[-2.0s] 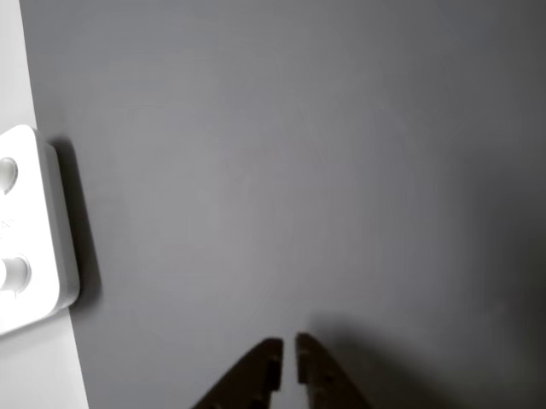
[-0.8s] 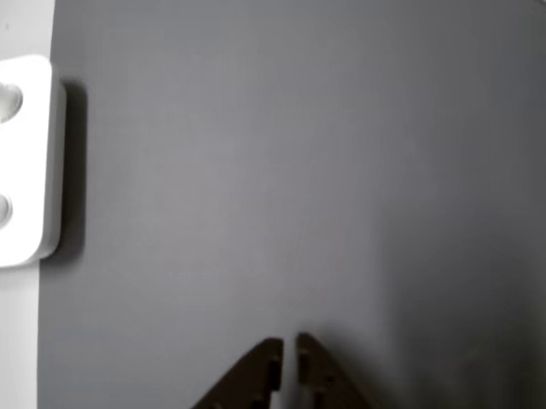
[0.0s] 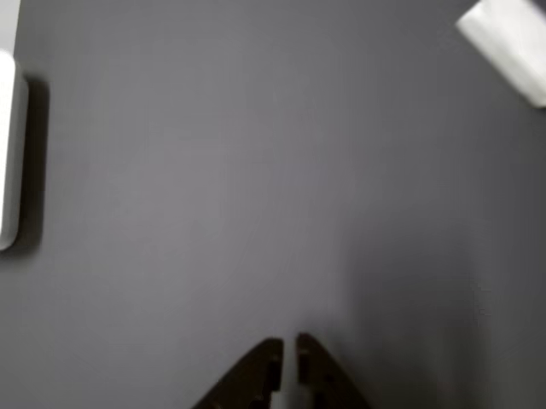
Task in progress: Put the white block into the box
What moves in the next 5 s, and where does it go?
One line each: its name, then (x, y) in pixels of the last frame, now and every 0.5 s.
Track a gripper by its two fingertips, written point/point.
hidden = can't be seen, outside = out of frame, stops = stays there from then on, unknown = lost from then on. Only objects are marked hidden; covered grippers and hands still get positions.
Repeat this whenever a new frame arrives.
white block: (521, 43) (455, 93) (378, 168) (307, 251) (267, 313) (241, 294) (252, 277) (265, 255) (257, 274) (257, 284) (257, 283)
black gripper: (277, 340)/(301, 335) (278, 341)/(301, 336) (279, 342)/(302, 337) (279, 343)/(302, 339) (278, 342)/(302, 337) (279, 342)/(302, 337) (279, 342)/(302, 337) (280, 342)/(302, 338) (279, 342)/(302, 336) (268, 341)/(302, 336) (212, 340)/(302, 335)

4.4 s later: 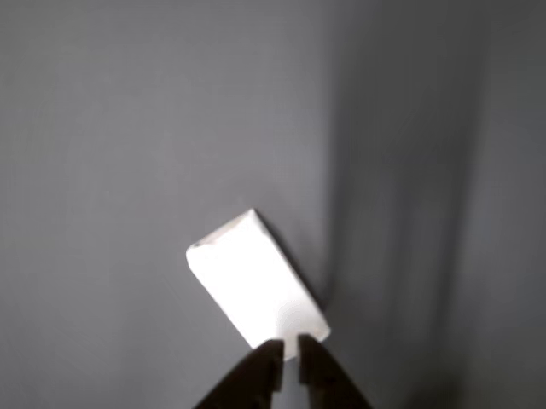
white block: (258, 284) (257, 283) (256, 283) (248, 277) (204, 286) (178, 308) (177, 322) (182, 336) (186, 339) (189, 340) (197, 338)
black gripper: (279, 342)/(302, 336) (224, 340)/(302, 335) (168, 339)/(302, 335) (119, 338)/(302, 334) (90, 344)/(301, 333) (65, 350)/(300, 333) (44, 357)/(300, 333) (24, 363)/(300, 333) (29, 362)/(300, 333) (40, 358)/(300, 333) (63, 352)/(301, 333)

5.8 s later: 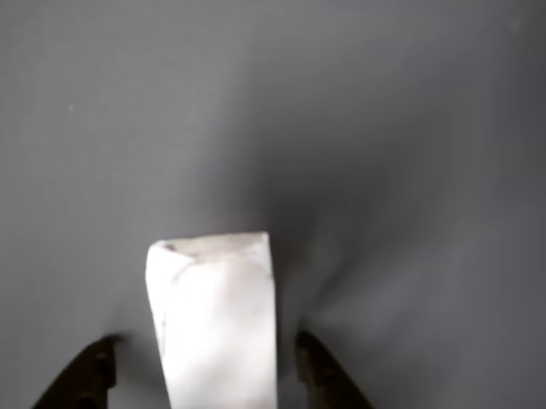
white block: (214, 329) (217, 326) (220, 323) (224, 320) (236, 316) (245, 314) (252, 312) stops
black gripper: (111, 338)/(301, 333) (128, 336)/(301, 333) (144, 333)/(301, 333) (162, 331)/(302, 333) (177, 329)/(303, 333) (188, 329)/(304, 333) (196, 329)/(306, 334) stops

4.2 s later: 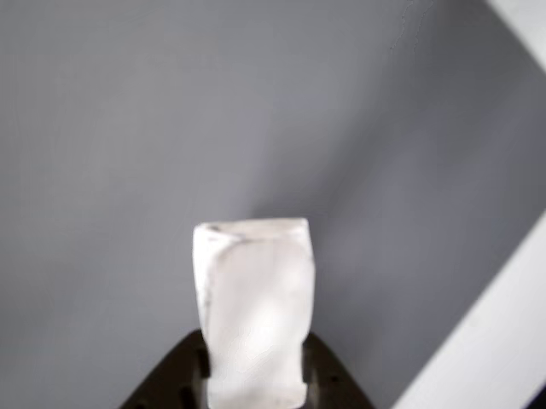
white block: (254, 312) (254, 312) (254, 312) (254, 312) (254, 312) (254, 312) (251, 305) (242, 287) (232, 259) (242, 243) (286, 242)
black gripper: (200, 331)/(307, 334) (200, 331)/(307, 334) (200, 331)/(307, 334) (200, 331)/(307, 334) (200, 331)/(307, 334) (200, 331)/(307, 334) (185, 333)/(306, 334) (148, 336)/(303, 333) (134, 336)/(301, 333) (166, 333)/(301, 333) (210, 331)/(301, 334)

